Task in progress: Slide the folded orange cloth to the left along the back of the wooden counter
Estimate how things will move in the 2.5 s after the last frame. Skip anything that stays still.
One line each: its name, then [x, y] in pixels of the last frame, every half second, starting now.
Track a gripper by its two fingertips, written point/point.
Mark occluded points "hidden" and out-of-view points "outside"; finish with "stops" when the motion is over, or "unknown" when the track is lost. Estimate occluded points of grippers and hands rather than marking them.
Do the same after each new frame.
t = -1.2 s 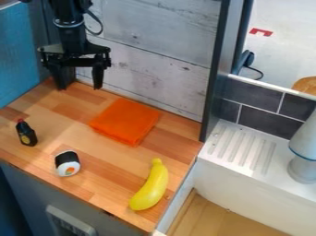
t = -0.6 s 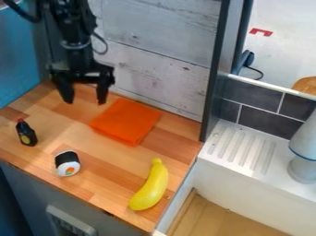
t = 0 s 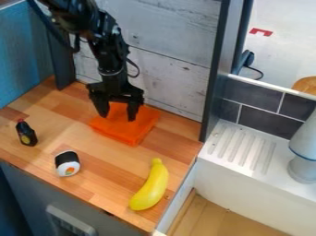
folded orange cloth: [125, 122] [125, 122] [124, 121] [112, 116] [94, 109] [76, 106]
black robot gripper: [104, 117]/[131, 121] [111, 122]/[138, 125] [111, 123]/[137, 127] [100, 119]/[126, 121] [81, 113]/[107, 114] [61, 112]/[88, 112]

